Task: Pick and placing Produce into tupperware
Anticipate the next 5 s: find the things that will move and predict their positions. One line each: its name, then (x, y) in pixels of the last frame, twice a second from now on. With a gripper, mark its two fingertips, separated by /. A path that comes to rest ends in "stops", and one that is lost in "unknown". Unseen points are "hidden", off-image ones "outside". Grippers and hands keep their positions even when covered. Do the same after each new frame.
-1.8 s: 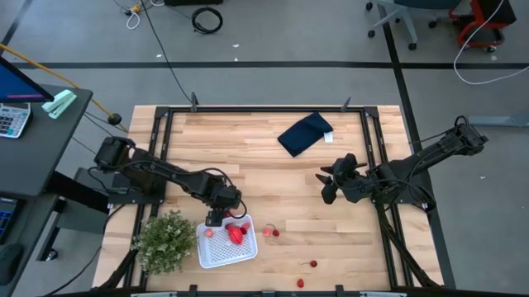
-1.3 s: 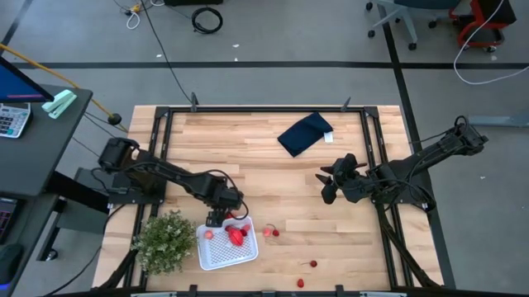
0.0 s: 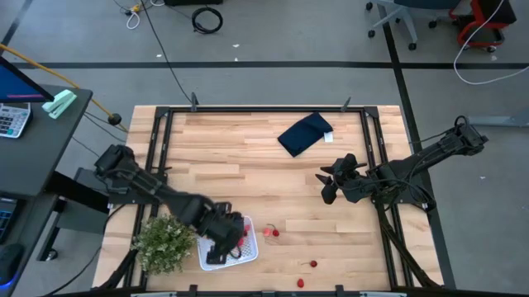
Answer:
large red oval fruit: (236, 237) hidden hidden hidden hidden hidden hidden hidden (245, 234) stops
robot's left gripper: (231, 231)/(230, 248) (230, 237)/(228, 253) (232, 235)/(230, 252) (232, 234)/(228, 250) (247, 242)/(242, 259) (255, 234)/(252, 251) (257, 231)/(256, 249) (253, 231)/(253, 251) (231, 206)/(228, 226) (213, 196)/(212, 213) (214, 207)/(213, 223)
robot's right gripper: (316, 175)/(320, 168) (316, 175)/(320, 169) (315, 176)/(320, 171) (314, 189)/(318, 184) stops

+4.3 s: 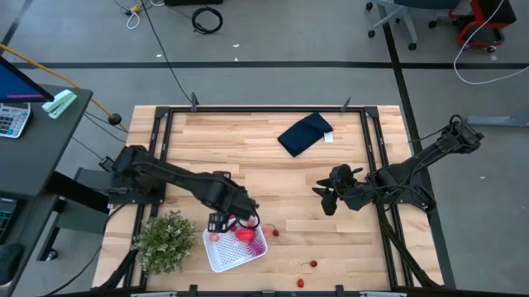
red strawberry: (232, 219) hidden (232, 220) (232, 220) (232, 220) hidden hidden hidden hidden hidden (241, 251)
robot's left gripper: (223, 195)/(222, 213) (212, 206)/(210, 222) (220, 209)/(219, 224) (224, 210)/(224, 219) (223, 214)/(223, 214) (227, 206)/(227, 206) (241, 227)/(241, 227) (232, 247)/(232, 247) (233, 249)/(233, 252) (233, 238)/(233, 245) (247, 184)/(247, 189)
robot's right gripper: (312, 189)/(316, 183) (312, 191)/(316, 184) (313, 191)/(316, 184) (313, 191)/(316, 184) (313, 191)/(316, 184) (313, 191)/(316, 184) (313, 191)/(316, 184) (312, 190)/(316, 184) (312, 190)/(316, 184) (311, 193)/(314, 186) (303, 230)/(302, 221)

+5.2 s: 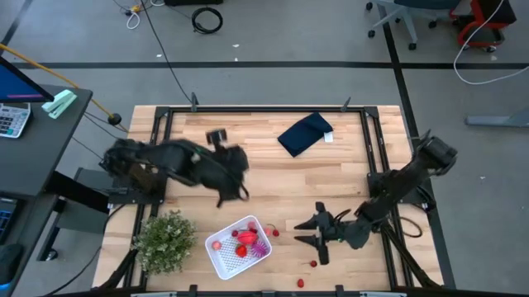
robot's left gripper: (241, 160)/(242, 165) (224, 129)/(226, 133) (226, 130)/(227, 134) (241, 164)/(241, 168) (238, 155)/(238, 159) (234, 155)/(234, 158) stops
robot's right gripper: (294, 237)/(294, 228) (283, 220)/(285, 212) (282, 219)/(284, 212) (280, 217)/(283, 211) (266, 227)/(268, 215) (264, 236)/(267, 223) (279, 237)/(282, 225) (276, 238)/(279, 226) (273, 236)/(275, 227) (278, 231)/(278, 230) (275, 236)/(278, 226)

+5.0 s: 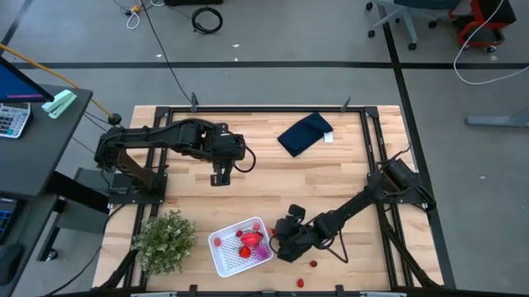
red strawberry: (245, 252) (245, 252) (245, 252) (245, 252) (242, 254) (239, 257) (239, 257) (230, 258) stops
dark red cherry: (274, 232) hidden hidden (264, 229) hidden hidden (266, 233) (253, 235) stops
robot's left gripper: (231, 157)/(231, 159) (231, 156)/(231, 159) (231, 156)/(231, 159) (231, 156)/(231, 159) (233, 156)/(233, 159) (229, 157)/(229, 160) (229, 157)/(229, 160) (229, 157)/(229, 160) (228, 157)/(229, 160) (228, 157)/(229, 160) (234, 167)/(234, 170)
robot's right gripper: (275, 236)/(278, 226) (273, 234)/(277, 224) (276, 230)/(277, 227) (262, 231)/(263, 227) (252, 250)/(251, 242) (268, 240)/(268, 230) (282, 233)/(283, 233) (263, 230)/(263, 230) (273, 236)/(273, 231) (275, 236)/(278, 225) (272, 235)/(274, 225)

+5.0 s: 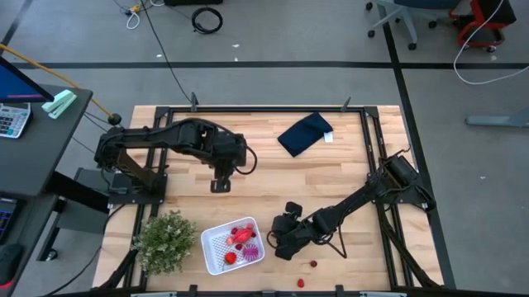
robot's left gripper: (234, 167)/(234, 170) (235, 174)/(235, 177) (243, 184)/(243, 187) stops
robot's right gripper: (272, 235)/(274, 225) (272, 233)/(275, 223) (274, 234)/(277, 223) (273, 228)/(276, 218) (275, 225)/(278, 216) (268, 226)/(269, 221) (253, 233)/(254, 226) (252, 234)/(253, 224) (278, 251)/(281, 242) (309, 276)/(310, 265) (311, 271)/(313, 260)

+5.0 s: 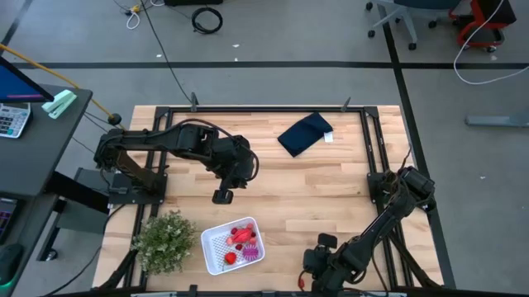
robot's right gripper: (311, 271)/(313, 260) (313, 266)/(316, 256) (313, 260)/(315, 254) (286, 248)/(288, 243) (249, 232)/(250, 226) (243, 228)/(243, 216) (275, 245)/(277, 235) (292, 272)/(292, 261) (301, 292)/(299, 279) (299, 290)/(298, 277) (299, 286)/(299, 276)

